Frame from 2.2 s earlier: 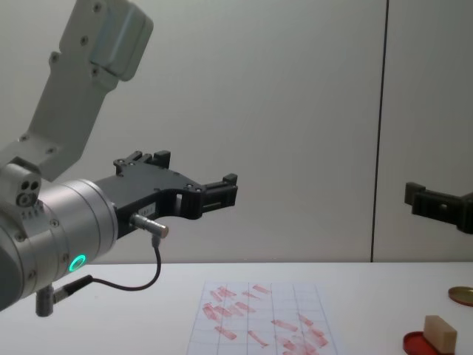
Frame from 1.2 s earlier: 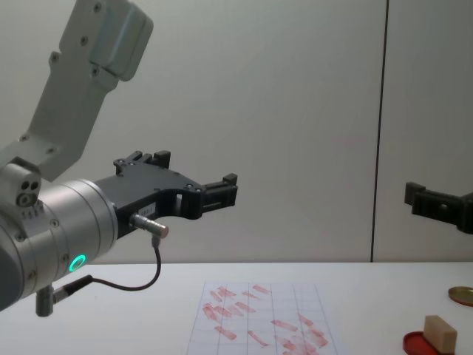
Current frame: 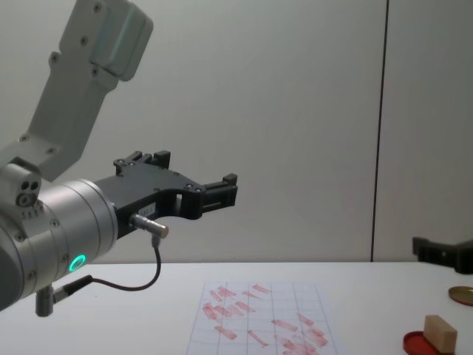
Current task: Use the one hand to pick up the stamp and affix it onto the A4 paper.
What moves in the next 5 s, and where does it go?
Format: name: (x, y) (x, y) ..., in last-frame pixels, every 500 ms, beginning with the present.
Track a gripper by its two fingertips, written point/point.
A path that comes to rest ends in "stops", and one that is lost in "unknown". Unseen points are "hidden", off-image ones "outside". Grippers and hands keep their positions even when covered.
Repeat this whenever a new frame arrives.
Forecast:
wooden stamp: (440, 334) (440, 334) (440, 334) (439, 334) (438, 334) (436, 334) (438, 337) (441, 337) (429, 308) (399, 243) (328, 269)
robot's right gripper: (415, 247)/outside (426, 278)/outside (425, 300)/outside (420, 311)/outside (418, 321)/(459, 320) (426, 327)/(441, 327) (430, 334)/(442, 333) (432, 338)/(445, 338) (424, 298)/(437, 298) (387, 235)/(399, 234) (318, 264)/(329, 262)

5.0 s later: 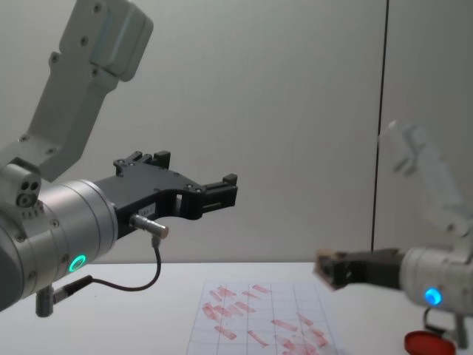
wooden stamp: (328, 269) (274, 308) (255, 333) (248, 348) (247, 353) (247, 354) (249, 337) (277, 301) (321, 260) (367, 264) (401, 296)
robot's right gripper: (318, 264)/(329, 262) (266, 305)/(277, 300) (243, 329)/(254, 324) (240, 351)/(251, 345) outside/(249, 353) outside (240, 353)/(251, 347) (252, 263)/(264, 260) (305, 236)/(317, 234) (363, 260)/(375, 258) (395, 298)/(407, 296)

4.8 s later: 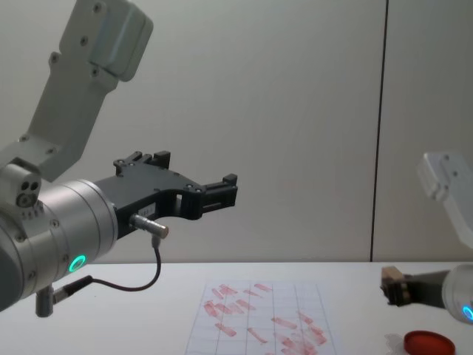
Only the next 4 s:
wooden stamp: (395, 285) (411, 313) (418, 318) (426, 319) (430, 322) (434, 331) stops
robot's right gripper: (386, 284)/(398, 282) (402, 313)/(414, 310) (409, 318)/(421, 315) (417, 317)/(429, 314) (421, 322)/(434, 319) (405, 320)/(439, 313) (398, 288)/(453, 276) (419, 248)/outside (428, 232)/outside

